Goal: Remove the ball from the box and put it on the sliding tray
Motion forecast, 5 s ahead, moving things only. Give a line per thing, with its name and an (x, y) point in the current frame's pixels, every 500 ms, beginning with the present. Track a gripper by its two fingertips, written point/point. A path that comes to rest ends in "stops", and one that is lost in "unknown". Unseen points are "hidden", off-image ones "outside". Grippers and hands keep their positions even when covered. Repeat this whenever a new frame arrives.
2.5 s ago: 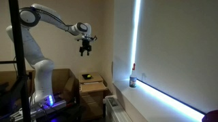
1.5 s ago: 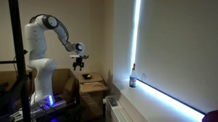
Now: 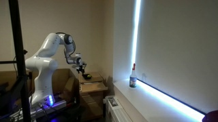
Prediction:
yellow-green tennis ball: (89, 76) (89, 76) (89, 76) (89, 76) (89, 76) (89, 76) (89, 76) (90, 73) (91, 70) (92, 67) (92, 68)
gripper: (83, 75)/(79, 73) (86, 76)/(82, 75) (88, 72)/(84, 72) (89, 73)/(85, 73) (90, 76)/(87, 75) (90, 77)/(87, 76) (90, 76)/(88, 76) (91, 74)/(89, 73) (94, 68)/(91, 68) (94, 66)/(93, 66) (94, 69)/(93, 69)

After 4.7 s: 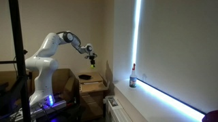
yellow-green tennis ball: (93, 66) (91, 69) (90, 72) (89, 75) (88, 77) (88, 78) (87, 81) (86, 83) (89, 80) (89, 80) (89, 82)
gripper: (94, 67)/(93, 67) (92, 70)/(92, 70) (90, 72)/(90, 71) (90, 76)/(90, 75) (88, 78)/(89, 78) (88, 80)/(89, 79) (87, 82)/(88, 82) (87, 83)/(87, 83) (89, 81)/(90, 80) (89, 81)/(90, 81) (88, 83)/(90, 83)

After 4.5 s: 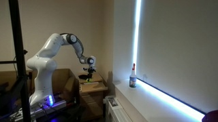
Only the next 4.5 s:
yellow-green tennis ball: (89, 80) (89, 82) (89, 83) (88, 84) (89, 84) (91, 84) (92, 84) (91, 85) (91, 86) (90, 87)
gripper: (88, 81)/(90, 81) (88, 83)/(90, 83) (88, 86)/(89, 86) (88, 85)/(89, 86) (89, 85)/(90, 86) (90, 84)/(92, 84) (91, 85)/(93, 86) (91, 86)/(93, 87) (90, 86)/(92, 86) (89, 87)/(90, 88)

